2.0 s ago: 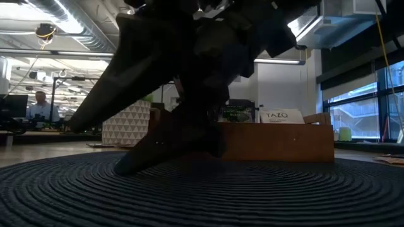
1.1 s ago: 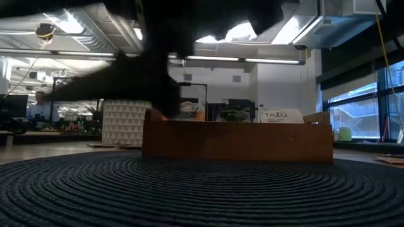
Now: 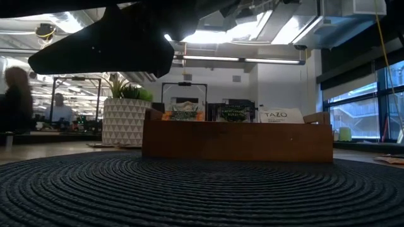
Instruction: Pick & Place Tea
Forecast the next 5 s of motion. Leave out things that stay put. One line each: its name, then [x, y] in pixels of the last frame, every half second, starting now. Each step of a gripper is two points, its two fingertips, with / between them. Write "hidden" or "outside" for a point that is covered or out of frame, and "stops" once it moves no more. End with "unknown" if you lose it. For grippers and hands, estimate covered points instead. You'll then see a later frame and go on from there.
robot's right gripper: outside/[23, 48] outside/[34, 57] outside/[54, 81] [9, 51]/[66, 89] [12, 54]/[68, 91] [14, 55]/[69, 91] [14, 56]/[69, 91] [16, 57]/[70, 92] [10, 53]/[68, 93] outside/[36, 60] outside/[83, 97]

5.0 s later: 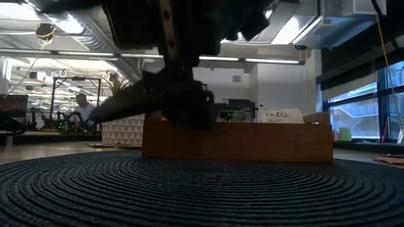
white and orange Tazo tea packet: hidden [36, 58] [41, 49] [122, 43] [222, 36] [283, 87] [285, 104] [287, 121] [288, 132] stops
robot's right gripper: outside/[83, 97] [52, 11]/[88, 90] [69, 51]/[71, 55] [83, 68]/[83, 69] [231, 18]/[231, 18] [292, 71]/[292, 71] [296, 105]/[296, 105] [295, 109]/[294, 109] [286, 93]/[283, 93] [285, 25]/[281, 33] [344, 14]/[338, 24]

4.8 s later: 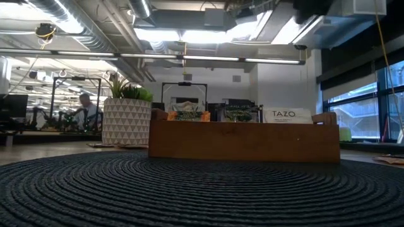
robot's right gripper: [300, 4]/[297, 17] [396, 12]/[388, 21] [403, 29]/[396, 41] [391, 92]/[393, 96] [402, 156]/outside outside outside outside outside outside outside

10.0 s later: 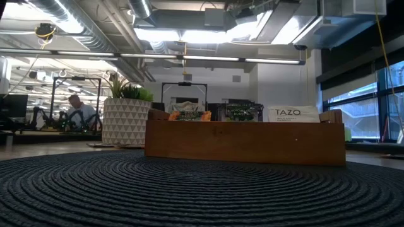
peach-colored tea packet: hidden hidden hidden hidden [179, 48] [178, 75] [181, 97] [184, 115] [185, 126] [186, 131] [186, 131]
robot's left gripper: outside outside outside outside [174, 55]/[174, 55] [168, 87]/[168, 87] [188, 77]/[188, 77] [184, 101]/[183, 101] [185, 99]/[183, 99] [185, 91]/[177, 91] outside
robot's right gripper: outside outside outside outside [315, 2]/[315, 9] [300, 31]/[301, 37] [300, 34]/[301, 40] [305, 34]/[305, 40] [305, 35]/[306, 41] [305, 35]/[306, 41] outside/[301, 6]

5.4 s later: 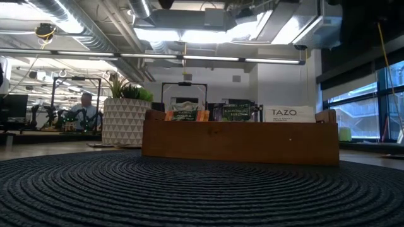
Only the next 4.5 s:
robot's right gripper: [342, 39]/[344, 41] [348, 68]/[351, 70] [356, 86]/[368, 89] [380, 124]/outside [338, 123]/[353, 126] [305, 104]/[317, 112] [320, 131]/[332, 137] [323, 120]/[338, 121] [391, 125]/outside [397, 146]/outside

